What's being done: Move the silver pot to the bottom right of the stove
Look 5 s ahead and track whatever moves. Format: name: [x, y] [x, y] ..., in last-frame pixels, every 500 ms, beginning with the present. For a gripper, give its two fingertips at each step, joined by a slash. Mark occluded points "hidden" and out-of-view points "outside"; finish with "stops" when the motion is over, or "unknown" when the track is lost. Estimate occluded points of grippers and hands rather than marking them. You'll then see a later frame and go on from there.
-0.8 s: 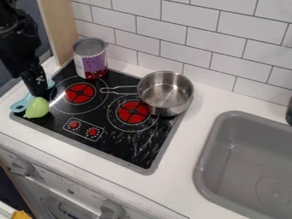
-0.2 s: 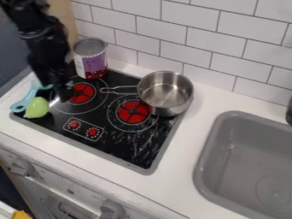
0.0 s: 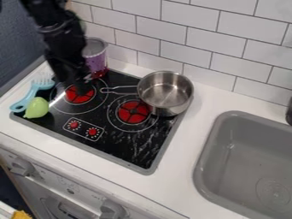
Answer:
silver pot: [163, 93] [163, 93] [163, 93] [163, 93] [163, 97] [161, 95] [138, 94] [102, 121] [102, 132] [104, 136] [109, 136]
black robot gripper: [85, 94]/[62, 81] [122, 88]/[99, 75] [149, 89]/[126, 75] [146, 94]/[134, 84] [144, 97]/[137, 90] [142, 93]/[137, 88] [121, 88]/[116, 82] [93, 112]/[88, 105] [95, 121]/[89, 114] [99, 121]/[91, 113] [104, 114]/[94, 106]

